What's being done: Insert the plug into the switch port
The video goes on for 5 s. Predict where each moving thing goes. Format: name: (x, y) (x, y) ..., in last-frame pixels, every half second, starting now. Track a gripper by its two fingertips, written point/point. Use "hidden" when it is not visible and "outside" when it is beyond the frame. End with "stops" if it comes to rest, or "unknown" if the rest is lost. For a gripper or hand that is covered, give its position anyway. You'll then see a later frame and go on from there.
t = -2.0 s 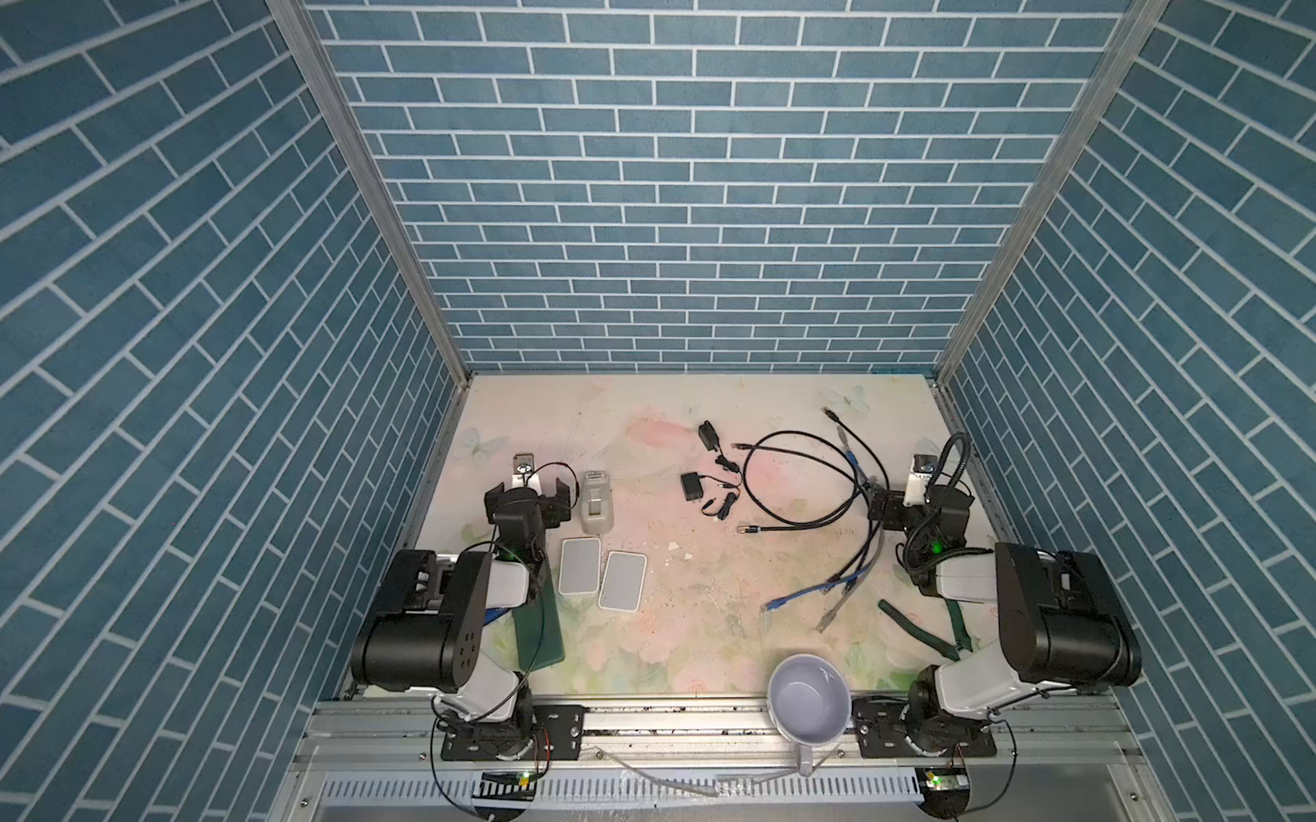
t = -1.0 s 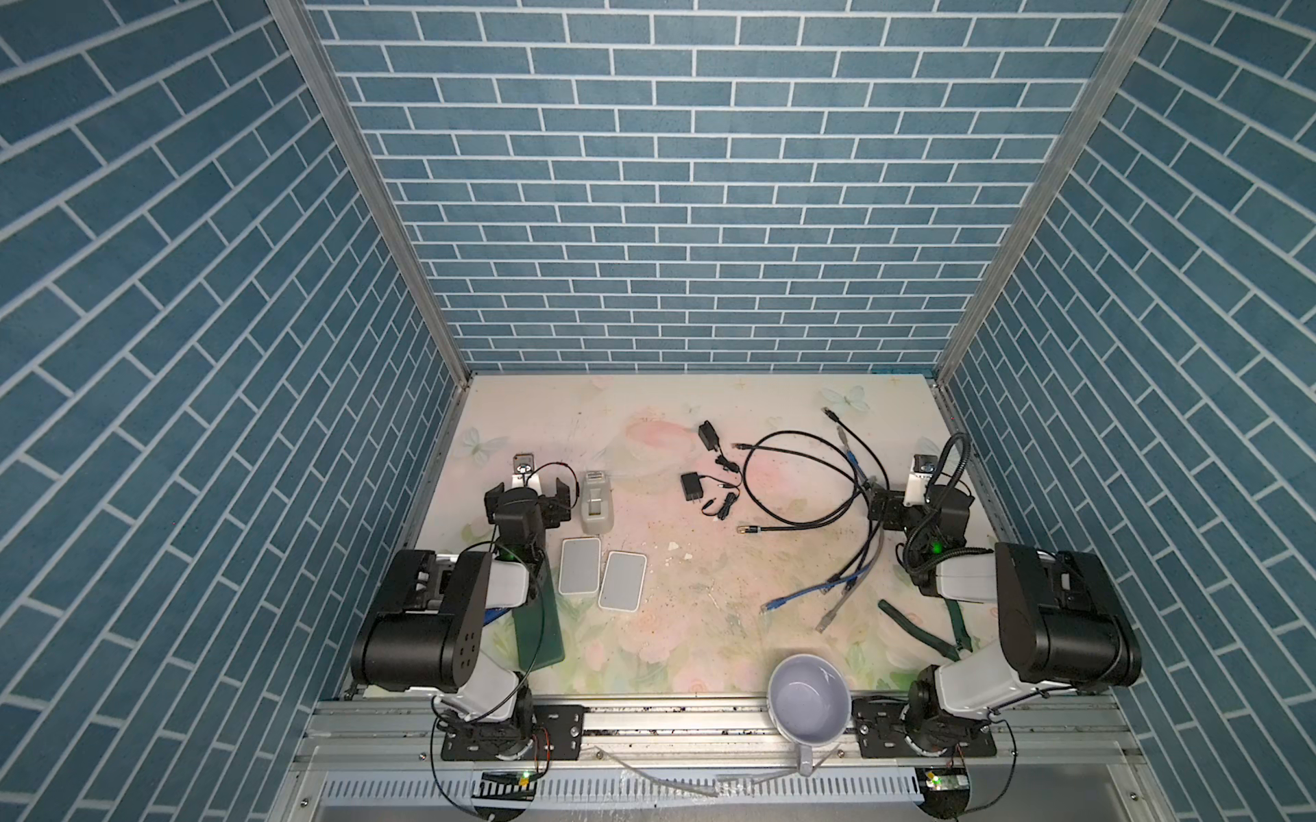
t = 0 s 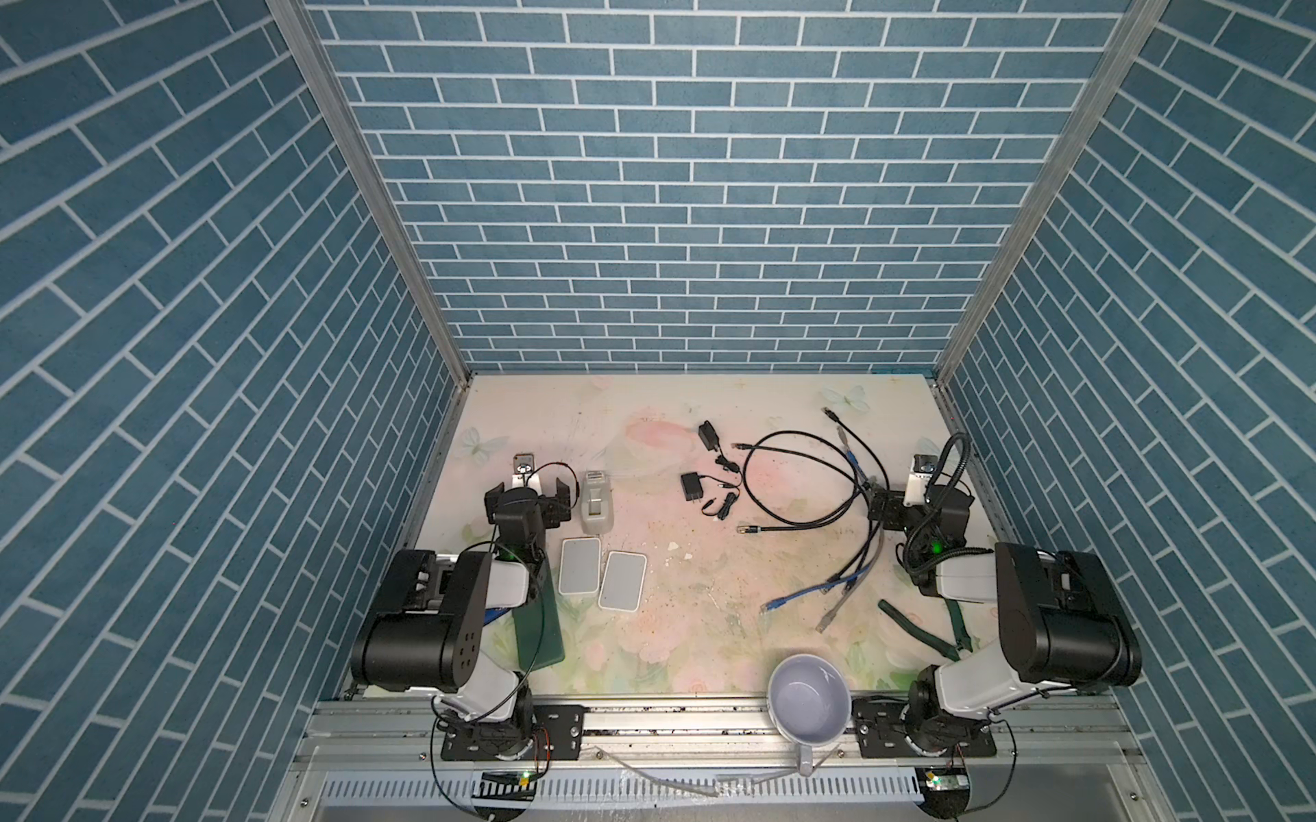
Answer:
robot's left gripper: (505, 485)/(556, 482) (511, 484)/(561, 483) (503, 470)/(558, 461) (555, 496)/(608, 490) (598, 500)/(649, 499) stops
robot's right gripper: (874, 485)/(923, 490) (877, 484)/(923, 488) (863, 462)/(910, 467) (821, 479)/(862, 486) (768, 489)/(796, 490) (734, 486)/(751, 485) (725, 503)/(738, 502) (717, 513)/(725, 511) (712, 510)/(729, 500) (698, 521)/(709, 505) (693, 517)/(702, 501)

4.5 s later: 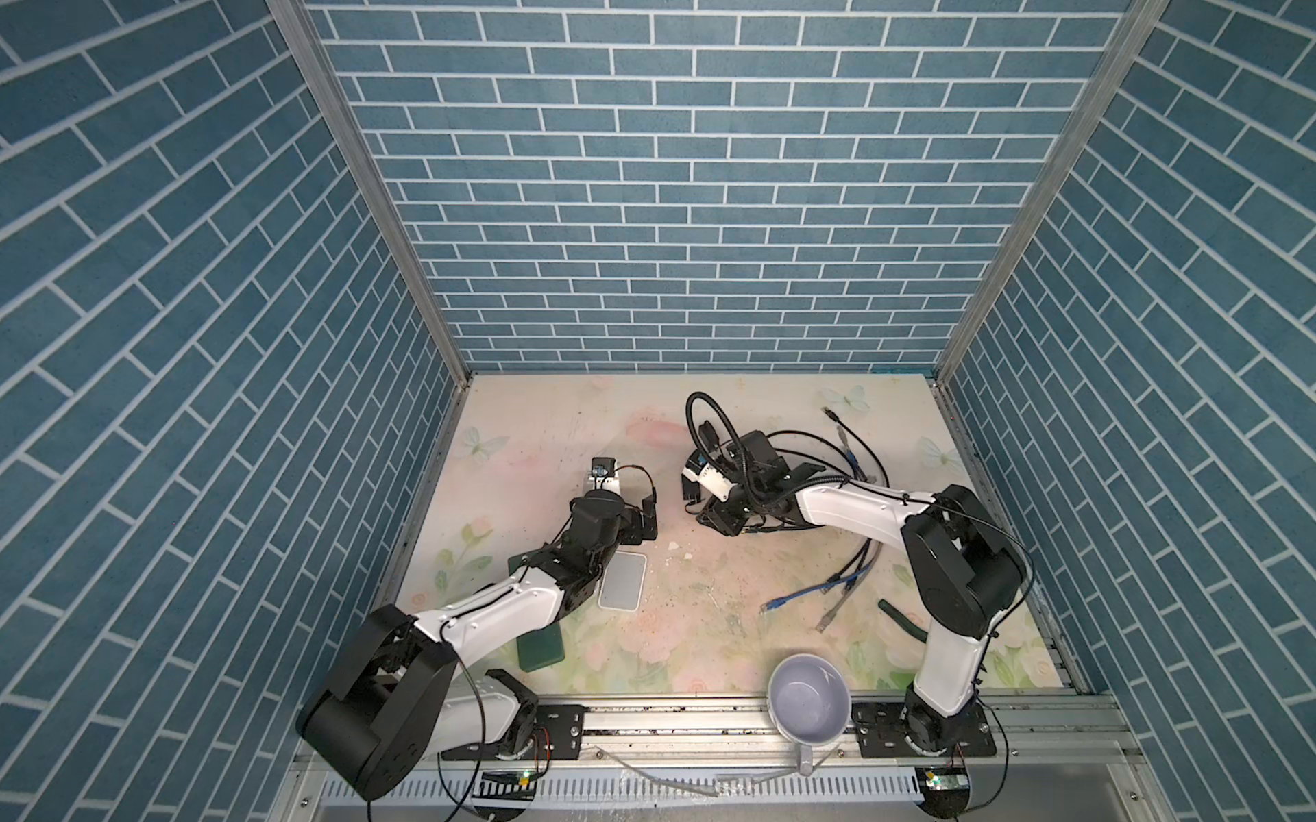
black power adapter with cord: (705, 493) (704, 495) (702, 496) (706, 504) (719, 519) (732, 535) stops
robot's left gripper: (602, 496)/(652, 498) (599, 491)/(649, 493) (597, 492)/(647, 494) (595, 492)/(645, 495) (605, 486)/(655, 503) (639, 487)/(673, 526) (671, 480)/(692, 529) (700, 500)/(705, 525) (707, 504)/(710, 519) (707, 511)/(708, 513) (696, 505)/(697, 507)
robot's right gripper: (698, 521)/(709, 505) (693, 517)/(702, 501) (690, 523)/(698, 509) (690, 510)/(690, 508) (701, 492)/(701, 492) (703, 504)/(703, 504) (712, 521)/(712, 521) (713, 525)/(713, 525) (713, 525)/(713, 525) (712, 522)/(712, 521) (715, 498)/(719, 488)

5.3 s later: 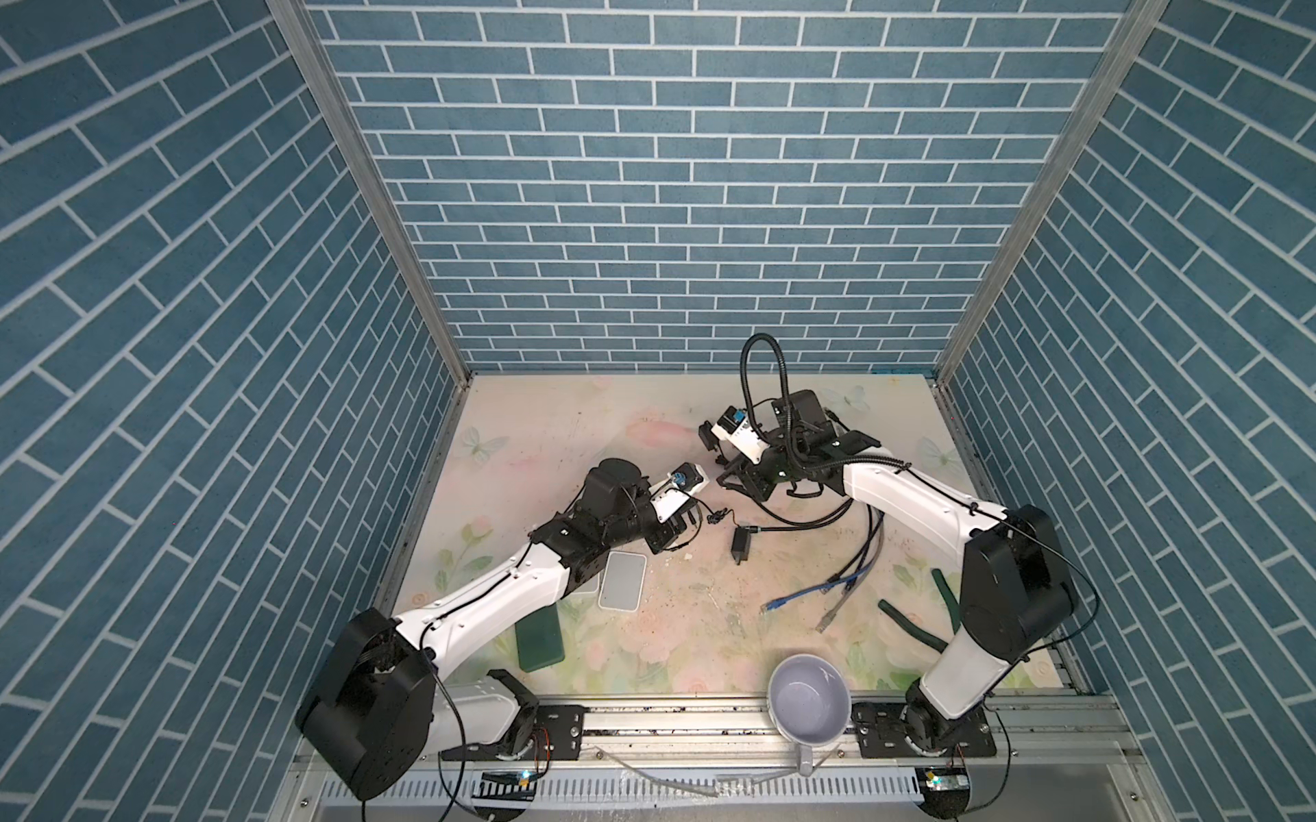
black power adapter with cord: (732, 534) (731, 534) (725, 537) (711, 544) (704, 545) (702, 546) (700, 542) (698, 533) (696, 525) stops
robot's right gripper: (719, 480)/(727, 470) (719, 485)/(727, 474) (702, 512)/(706, 502) (694, 535)/(696, 526) (699, 514)/(703, 505) (672, 523)/(675, 514) (671, 512)/(675, 504) (674, 513)/(679, 506) (688, 509)/(695, 502) stops

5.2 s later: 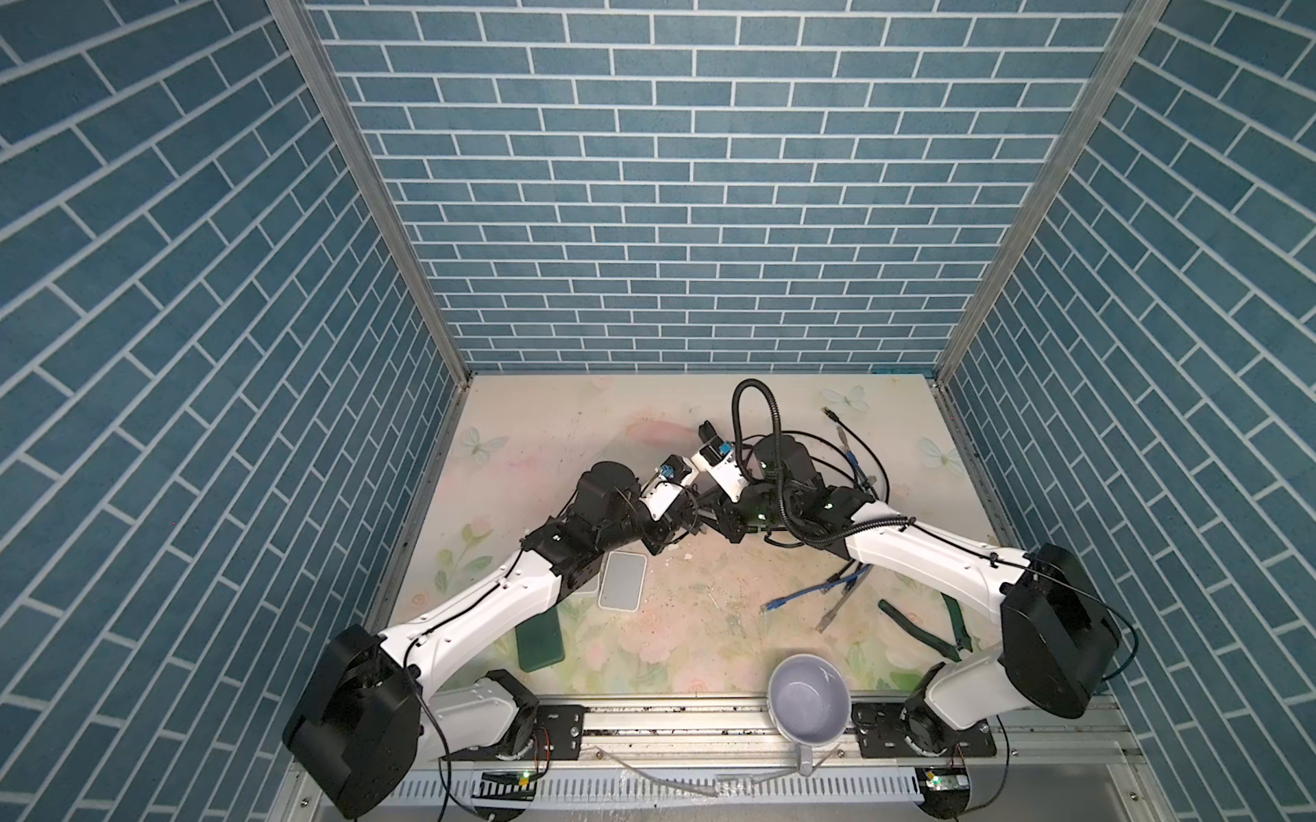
robot's left gripper: (689, 500)/(690, 501) (691, 497)/(692, 498) (692, 494)/(693, 495) (667, 481)/(691, 501) (652, 495)/(687, 525) (680, 491)/(698, 507) (685, 476)/(699, 487) stops
robot's right gripper: (687, 510)/(692, 503) (684, 512)/(689, 507) (682, 508)/(683, 507) (685, 491)/(687, 489) (685, 472)/(687, 471) (684, 471)/(685, 469) (684, 471)/(685, 470) (682, 470)/(684, 469) (683, 470)/(685, 468) (685, 469)/(690, 465) (692, 463)/(694, 462)

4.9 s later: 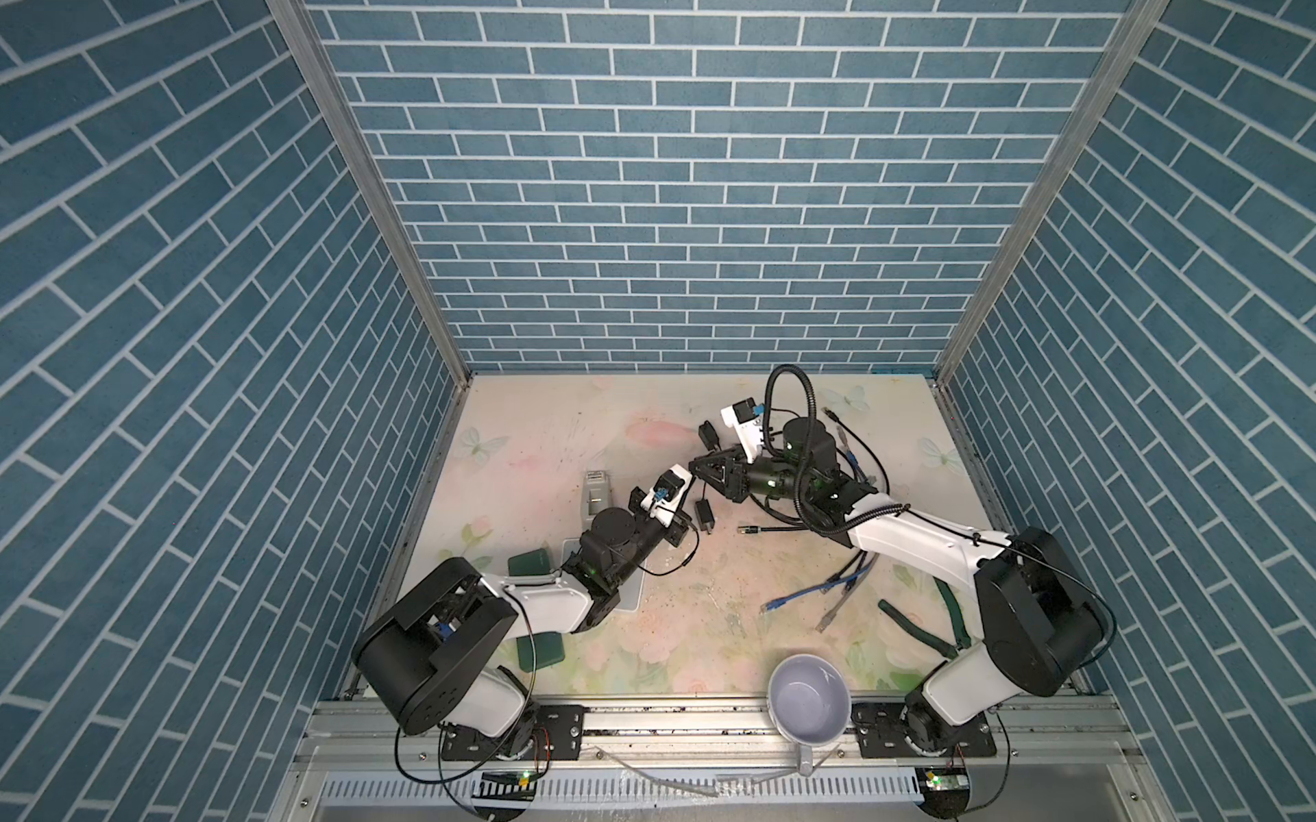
black power adapter with cord: (703, 506) (705, 507) (709, 507) (714, 506) (714, 506) (714, 506) (714, 506) (715, 501) (739, 508) (746, 512) (749, 514)
small white network switch: (623, 580) (623, 580) (623, 580) (623, 580) (623, 580) (626, 580) (645, 566) (681, 532) (707, 521) (715, 512) (718, 505)
robot's left gripper: (692, 478)/(694, 479) (683, 471)/(699, 484) (642, 473)/(690, 498) (607, 540)/(657, 550) (605, 575)/(654, 581) (610, 580)/(650, 585) (632, 563)/(667, 571) (669, 519)/(699, 541) (699, 504)/(722, 538) (711, 490)/(733, 526) (713, 482)/(736, 518)
robot's right gripper: (691, 463)/(695, 461) (692, 463)/(693, 462) (707, 473)/(708, 473) (724, 478)/(725, 478) (724, 480)/(725, 479) (722, 480)/(724, 480) (721, 479)/(722, 479) (723, 466)/(724, 465) (734, 460)/(735, 459) stops

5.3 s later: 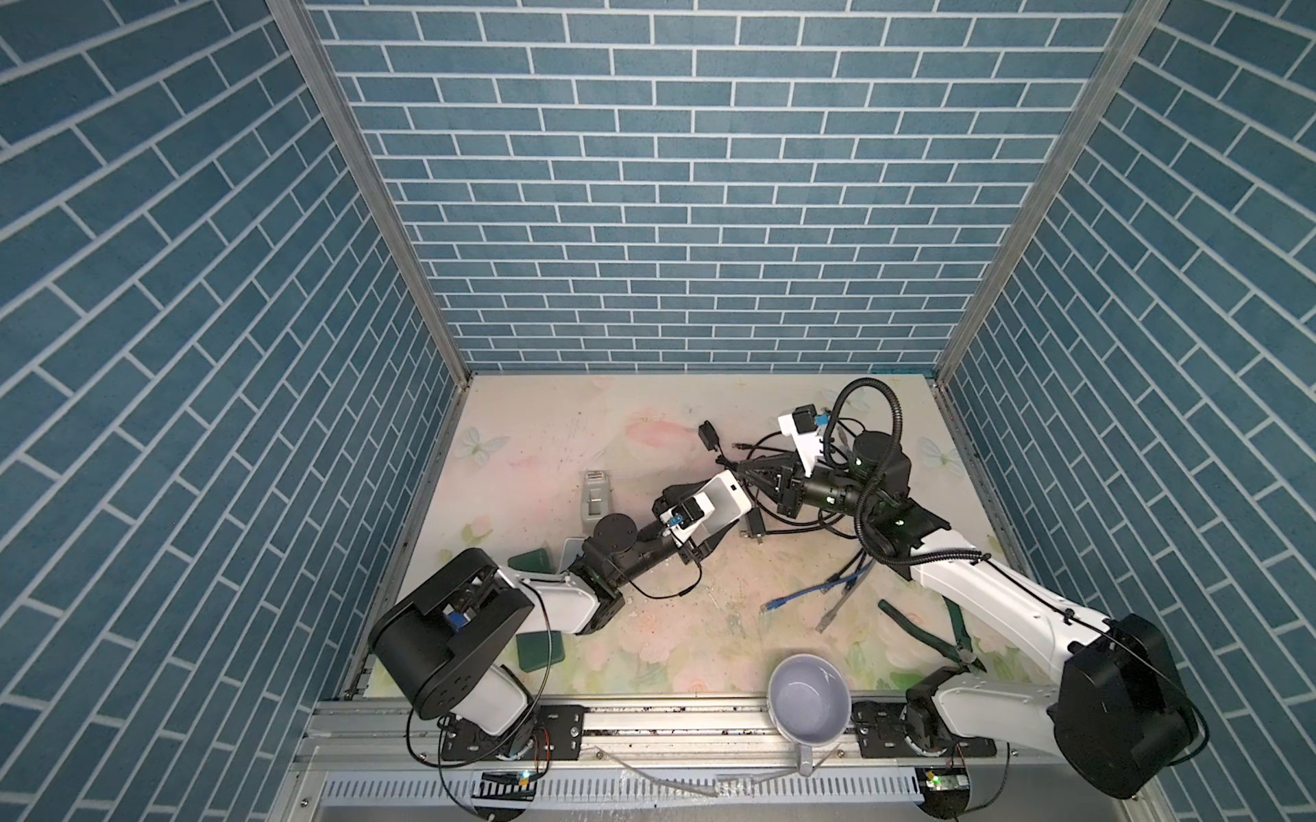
black power adapter with cord: (753, 514) (746, 514) (751, 516) (744, 524) (742, 523) (744, 521) (744, 520) (744, 518) (733, 513) (717, 503) (703, 495)
small white network switch: (718, 503) (718, 503) (718, 506) (716, 506) (716, 506) (716, 505) (716, 503) (716, 497) (706, 492) (694, 503) (685, 516)
robot's left gripper: (712, 483)/(736, 519) (712, 482)/(736, 518) (711, 485)/(735, 521) (712, 485)/(736, 521) (711, 485)/(735, 520) (711, 484)/(735, 520) (711, 484)/(736, 518) (711, 476)/(737, 510) (701, 474)/(728, 506) (668, 462)/(701, 485) (663, 513)/(695, 532)
robot's right gripper: (740, 466)/(741, 465) (739, 466)/(740, 465) (741, 467)/(741, 466) (734, 478)/(734, 477) (735, 473)/(736, 472) (735, 471)/(736, 470) (731, 472)/(731, 471) (730, 470)/(731, 469) (721, 465)/(722, 464) (694, 442)/(695, 441) (694, 490)/(696, 488)

